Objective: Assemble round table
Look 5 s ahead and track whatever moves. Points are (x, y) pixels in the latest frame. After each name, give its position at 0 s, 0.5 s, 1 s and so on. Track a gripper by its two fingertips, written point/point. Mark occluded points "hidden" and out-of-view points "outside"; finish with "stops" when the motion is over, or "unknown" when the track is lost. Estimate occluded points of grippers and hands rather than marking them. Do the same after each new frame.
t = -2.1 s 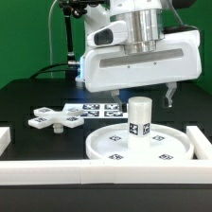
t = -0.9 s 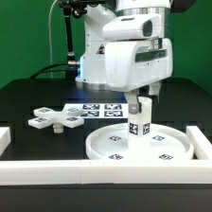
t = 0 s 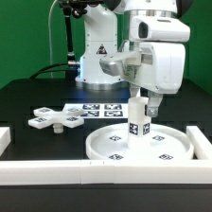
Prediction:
gripper: (150, 114)/(137, 107) (151, 118)/(134, 110) (146, 118)/(136, 112) (141, 118)/(141, 111) (138, 117)/(145, 112) (130, 116)/(147, 113) (130, 115)/(152, 114) (129, 115)/(151, 115) (131, 113)/(149, 116) (133, 112)/(148, 116) (136, 113)/(138, 118)

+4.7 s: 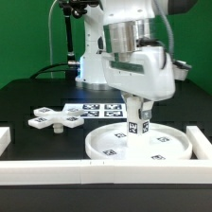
gripper: (133, 113)/(144, 117) (141, 113)/(139, 118) (145, 112)/(140, 119) (140, 89)/(149, 94) (137, 86)/(147, 90) (127, 86)/(144, 87) (109, 85)/(129, 83) (100, 88)/(133, 83) (96, 89)/(130, 83) (53, 91)/(85, 87) (54, 92)/(86, 88)

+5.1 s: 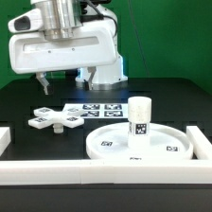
white cross-shaped table base: (58, 119) (58, 119) (58, 119) (58, 119) (57, 119) (57, 119) (57, 119) (55, 118) (62, 112) (83, 102) (107, 91)
gripper: (52, 94)/(85, 91) (38, 102)/(69, 102) (40, 106)/(71, 106) (41, 110)/(71, 109) (41, 112)/(72, 112) (41, 115)/(72, 115) (40, 116)/(70, 115) (44, 116)/(65, 115) (50, 110)/(70, 110) (94, 88)/(115, 87) (100, 85)/(121, 84)

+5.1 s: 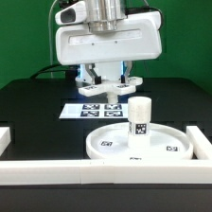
white cross-shaped table base: (111, 88) (125, 75) (134, 79) (135, 81) (137, 85) (138, 89) (140, 92) stops
gripper: (101, 84)/(123, 83) (113, 72)/(136, 70) (119, 74)/(144, 72) (122, 77)/(146, 75) (127, 80)/(152, 78) (126, 86)/(150, 84) (127, 89)/(151, 87) (127, 89)/(151, 87) (127, 89)/(151, 87) (129, 88)/(150, 89) (134, 88)/(144, 91)

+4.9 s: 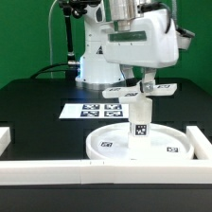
gripper: (133, 88)/(146, 90) (138, 88)/(139, 92) (142, 87)/(134, 92) (142, 81)/(135, 88) (144, 71)/(142, 77) (138, 71)/(158, 71) (132, 73)/(164, 69) (128, 77)/(166, 69) (129, 79)/(163, 70) (132, 79)/(158, 71) (138, 84)/(150, 75)

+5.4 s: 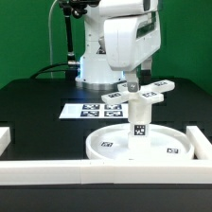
gripper: (135, 89)/(145, 80) (133, 95)/(144, 85) (133, 96)/(142, 87) (133, 95)/(141, 88) (126, 95)/(143, 89) (125, 94)/(149, 90) (126, 93)/(151, 91) (128, 93)/(148, 93) (135, 92)/(144, 94) (140, 91)/(139, 95) (142, 91)/(138, 96)

